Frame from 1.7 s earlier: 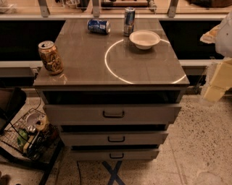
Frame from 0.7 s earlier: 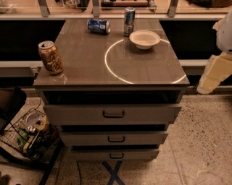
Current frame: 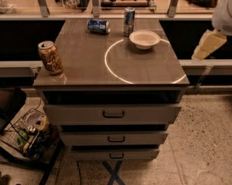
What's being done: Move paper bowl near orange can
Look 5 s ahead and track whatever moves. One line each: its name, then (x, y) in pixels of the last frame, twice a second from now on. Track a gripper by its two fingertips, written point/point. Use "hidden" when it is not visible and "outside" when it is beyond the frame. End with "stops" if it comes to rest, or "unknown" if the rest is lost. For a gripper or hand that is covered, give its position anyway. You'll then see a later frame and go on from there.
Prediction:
white paper bowl: (145, 40) (145, 40) (145, 40) (145, 40) (145, 40) (145, 40) (145, 40) (145, 40) (144, 38) (144, 35) (143, 35)
robot gripper: (217, 3)/(195, 59) (201, 1)/(177, 49) (189, 2)/(168, 48) (180, 4)/(163, 51) (170, 6)/(158, 53) (166, 7)/(155, 53) (161, 9)/(151, 53) (156, 11)/(147, 52) (149, 21)/(144, 45) (144, 30)/(142, 38) (143, 32)/(142, 37)

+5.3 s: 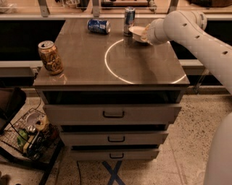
white paper bowl: (143, 35) (146, 31) (150, 22) (148, 15) (137, 16) (126, 20) (116, 23) (109, 24) (94, 29) (83, 45) (84, 59)
robot gripper: (142, 33)/(141, 38) (145, 29)/(144, 35) (151, 22)/(149, 28) (152, 16)/(150, 23) (143, 17)/(142, 25) (135, 20)/(135, 29) (128, 23)/(128, 32) (120, 25)/(120, 34) (107, 33)/(109, 41) (94, 49)/(97, 57) (93, 62)/(98, 68)

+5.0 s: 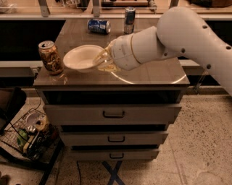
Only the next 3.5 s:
white paper bowl: (84, 59) (87, 58) (89, 58) (88, 58) (85, 61) (83, 65) stops
robot gripper: (93, 62)/(98, 68) (95, 62)/(99, 68) (97, 62)/(101, 67) (96, 62)/(100, 67) (92, 68)/(95, 74) (90, 74)/(93, 80) (90, 74)/(92, 80) (89, 76)/(91, 82)

